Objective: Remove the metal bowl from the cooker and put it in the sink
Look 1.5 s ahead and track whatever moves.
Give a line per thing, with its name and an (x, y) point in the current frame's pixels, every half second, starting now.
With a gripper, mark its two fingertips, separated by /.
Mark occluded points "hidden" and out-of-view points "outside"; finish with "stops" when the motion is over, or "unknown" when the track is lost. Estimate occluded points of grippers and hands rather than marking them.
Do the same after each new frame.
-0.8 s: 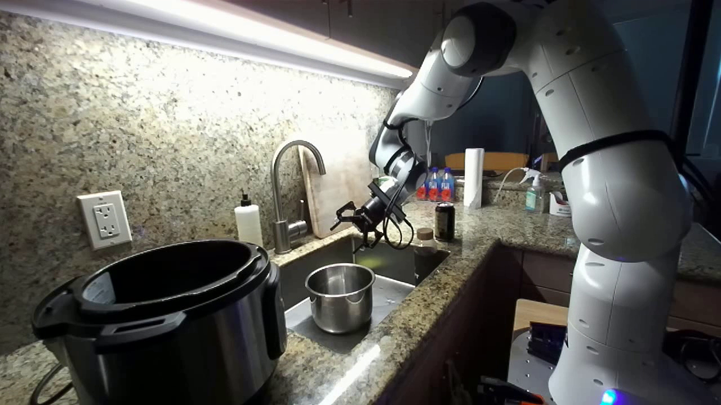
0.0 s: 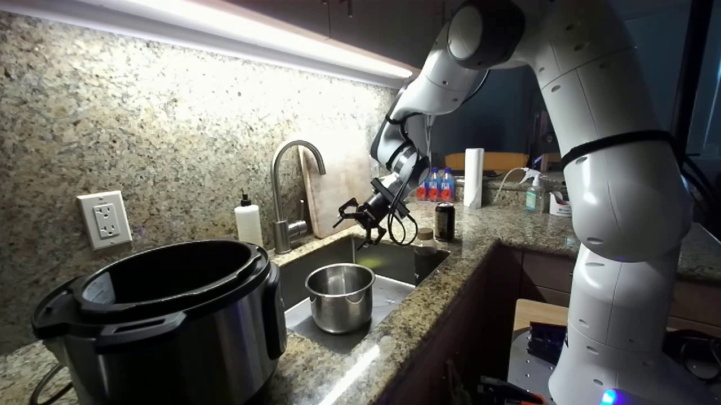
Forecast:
gripper: (356, 251)/(335, 230) (370, 255)/(347, 235) (374, 251)/(350, 231) (375, 248)/(350, 228)

